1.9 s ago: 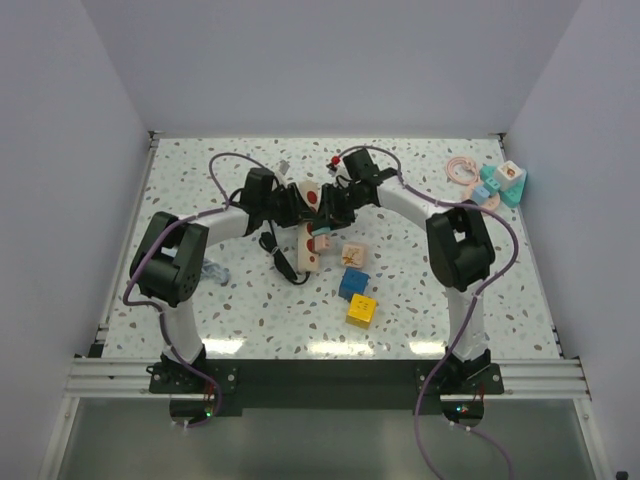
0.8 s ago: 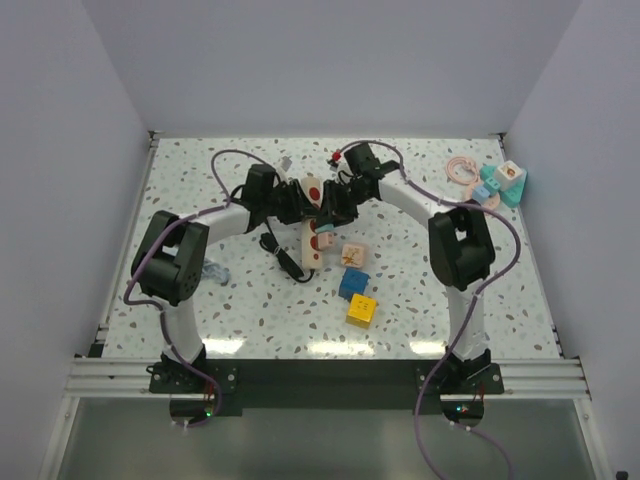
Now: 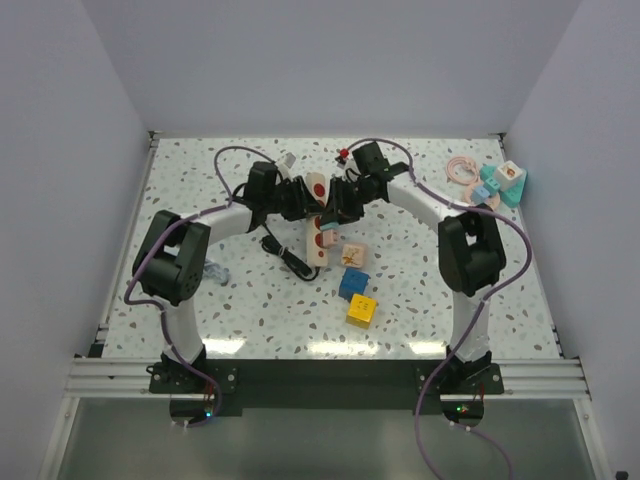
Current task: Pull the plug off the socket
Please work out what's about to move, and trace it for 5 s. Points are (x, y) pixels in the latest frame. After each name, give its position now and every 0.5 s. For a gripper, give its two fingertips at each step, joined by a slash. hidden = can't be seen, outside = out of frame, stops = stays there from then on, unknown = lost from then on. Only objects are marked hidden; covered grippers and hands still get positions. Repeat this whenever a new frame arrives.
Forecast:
beige power strip with red sockets: (317, 220) (321, 215) (307, 216) (283, 223) (286, 225) (289, 227) (292, 225) (296, 222) (298, 221) (300, 219) (305, 214)
light teal plug: (329, 224) (334, 217) (342, 209) (357, 187) (360, 217) (364, 248) (361, 262) stops
small pink plug: (330, 237) (334, 233) (323, 230) (299, 234) (301, 238) (303, 243) (305, 242) (309, 240) (312, 239) (314, 239) (319, 234)
peach cube adapter: (353, 255) (353, 255) (353, 255) (353, 256) (351, 260) (349, 264) (331, 274) stops
dark blue cube adapter: (353, 284) (353, 284) (353, 284) (353, 285) (351, 289) (350, 293) (344, 305) stops
yellow cube adapter: (361, 311) (361, 311) (361, 311) (361, 312) (362, 315) (363, 318) (365, 325) stops
robot's left gripper: (315, 212)/(323, 209) (319, 209)/(326, 206) (315, 208)/(322, 204) (278, 218)/(287, 213) (288, 210)/(297, 206) (290, 220)/(299, 217) (293, 221)/(302, 218) (299, 214)/(307, 212) (301, 214)/(310, 211) (301, 215)/(309, 212) (302, 224)/(310, 221)
robot's right gripper: (323, 224)/(330, 225) (329, 217)/(336, 218) (327, 217)/(334, 218) (349, 178)/(356, 180) (353, 225)/(361, 226) (353, 247)/(361, 249) (342, 232)/(370, 238) (312, 232)/(338, 235) (305, 244)/(317, 245) (305, 245)/(312, 246) (303, 243)/(310, 245)

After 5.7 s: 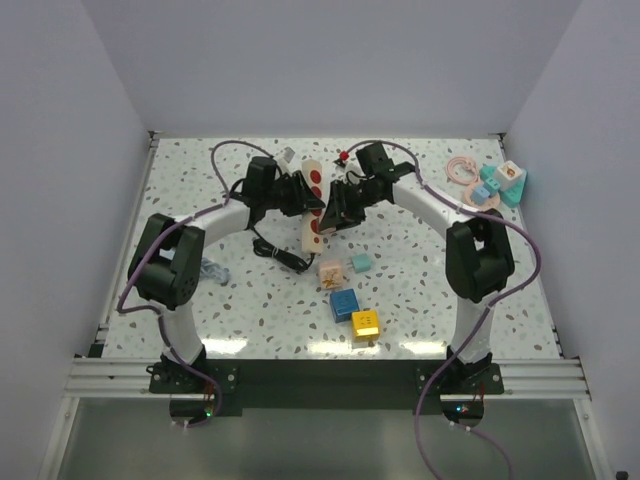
beige power strip with red sockets: (312, 206) (316, 207) (313, 205) (288, 222) (283, 220) (256, 226) (228, 234) (225, 240) stops
small pink plug: (327, 226) (330, 228) (338, 220) (351, 223) (357, 239) (359, 246) (365, 257) stops
robot's left gripper: (313, 208)/(321, 205) (317, 209)/(325, 206) (316, 207)/(324, 204) (291, 224)/(300, 221) (285, 222)/(294, 220) (256, 227)/(265, 223) (220, 235)/(229, 229) (197, 237)/(221, 219) (223, 228)/(246, 212) (253, 231)/(275, 221) (254, 234)/(277, 223)
robot's right gripper: (323, 228)/(329, 230) (326, 229)/(333, 230) (335, 223)/(341, 224) (348, 227)/(355, 228) (352, 240)/(359, 241) (352, 248)/(359, 250) (353, 264)/(373, 270) (380, 212)/(411, 221) (462, 157)/(490, 177) (479, 174)/(502, 195) (472, 191)/(484, 201)

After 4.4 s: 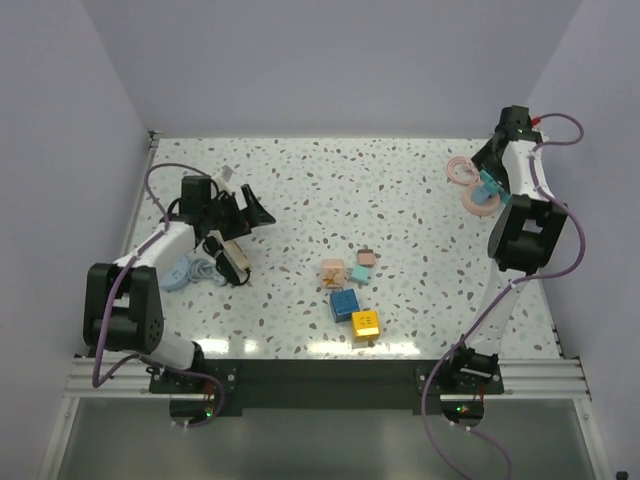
round pink socket: (481, 199) (480, 200) (457, 199) (377, 211) (323, 222) (311, 227) stops
dark teal plug: (491, 185) hidden hidden hidden hidden (317, 214) stops
light blue plug: (480, 195) (478, 195) (458, 196) (383, 208) (329, 220) (319, 225) stops
robot's left gripper: (251, 230)/(274, 220) (254, 234)/(276, 223) (255, 233)/(277, 222) (267, 229)/(288, 220) (286, 226)/(306, 215) (289, 223)/(308, 213) (288, 227)/(304, 219) (296, 223)/(303, 219) stops
robot's right gripper: (481, 171)/(505, 192) (471, 186)/(487, 200) (464, 192)/(474, 201) (359, 204)/(371, 210) (319, 216)/(330, 221) (306, 223)/(317, 228) (302, 225)/(314, 230) (297, 222)/(320, 231) (301, 197)/(324, 203) (307, 215)/(327, 219) (306, 215)/(319, 219)

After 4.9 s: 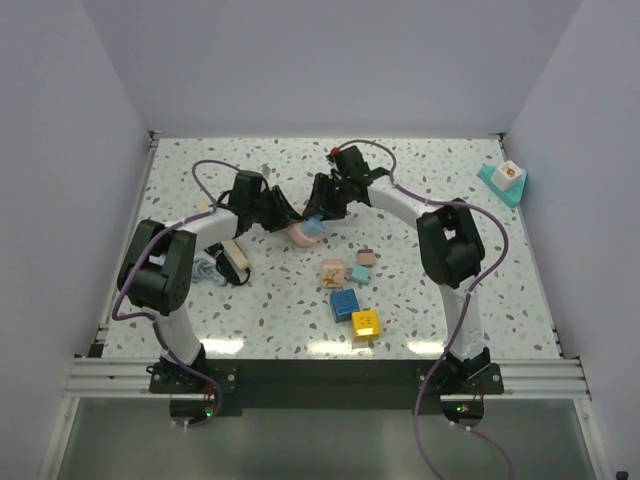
dark teal plug: (315, 214) (324, 216) (328, 216) (351, 212) (363, 216) (350, 240) (337, 246) (329, 242) stops
robot's right gripper: (305, 216)/(317, 219) (318, 217)/(329, 222) (317, 217)/(330, 221) (355, 188)/(366, 194) (359, 221)/(371, 226) (345, 250)/(359, 252) (338, 242)/(360, 244) (305, 225)/(327, 229) (299, 231)/(310, 233) (306, 231)/(317, 234) (312, 229)/(324, 232)

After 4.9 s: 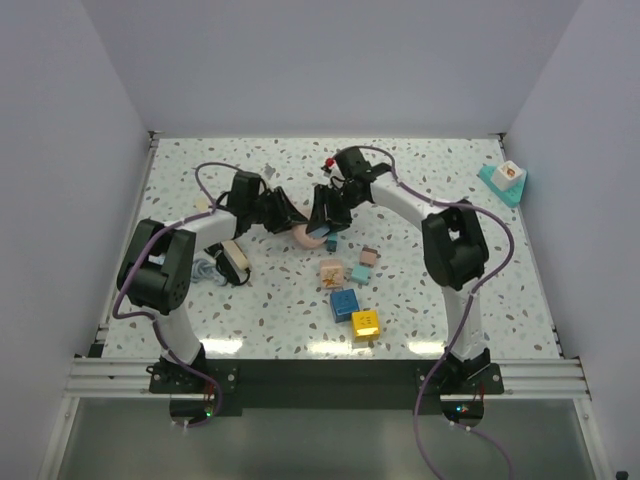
round pink socket: (309, 230) (301, 228) (277, 224) (264, 228) (264, 234) (264, 234) (263, 235) (252, 232) (239, 226) (234, 222) (234, 222)
dark teal plug: (332, 242) (333, 241) (333, 240) (333, 240) (332, 240) (330, 245) (327, 254) stops
light blue plug: (319, 230) (341, 211) (352, 228) (349, 247) (343, 251) (344, 253) (348, 261) (351, 267) stops
robot's left gripper: (297, 225)/(304, 221) (286, 223)/(293, 219) (272, 218)/(279, 214) (244, 224)/(253, 218) (224, 226)/(245, 210) (260, 217)/(260, 217) (287, 231)/(287, 231) (284, 229)/(284, 229) (263, 230)/(263, 230) (255, 229)/(274, 221) (255, 220)/(277, 212)
robot's right gripper: (310, 231)/(322, 233) (336, 205)/(349, 207) (347, 233)/(360, 235) (340, 260)/(357, 261) (336, 229)/(348, 229) (327, 231)/(327, 231) (343, 252)/(343, 252) (412, 159)/(440, 170) (468, 157)/(494, 175) (494, 161)/(516, 181) (497, 169)/(516, 190)

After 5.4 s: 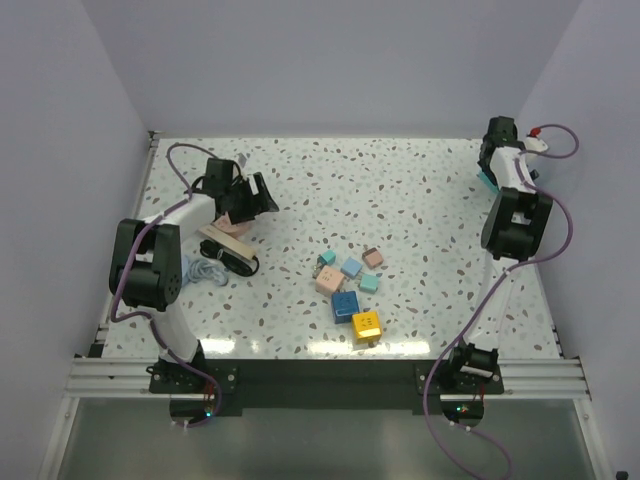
teal triangular socket: (505, 184) (504, 183) (492, 184) (448, 195) (381, 206) (335, 218) (320, 223) (319, 222) (321, 222) (323, 220) (325, 218)
white cube adapter: hidden hidden (486, 181) (450, 191) (388, 202) (346, 213) (333, 219) (332, 220) (334, 219) (337, 218) (339, 216)
robot's left gripper: (255, 217)/(277, 208) (256, 215)/(277, 207) (263, 215)/(277, 209) (264, 224)/(277, 218) (273, 222)/(289, 215) (292, 227)/(312, 221) (300, 229)/(313, 221) (304, 225)/(311, 221) (306, 225)/(313, 221) (308, 225)/(315, 221) (310, 220)/(317, 216)
robot's right gripper: (494, 174)/(512, 195) (495, 165)/(513, 184) (491, 169)/(505, 183) (443, 193)/(461, 203) (375, 201)/(394, 206) (330, 218)/(347, 219) (317, 224)/(334, 224) (317, 223)/(334, 223) (323, 222)/(339, 223) (327, 222)/(342, 223) (328, 217)/(344, 219)

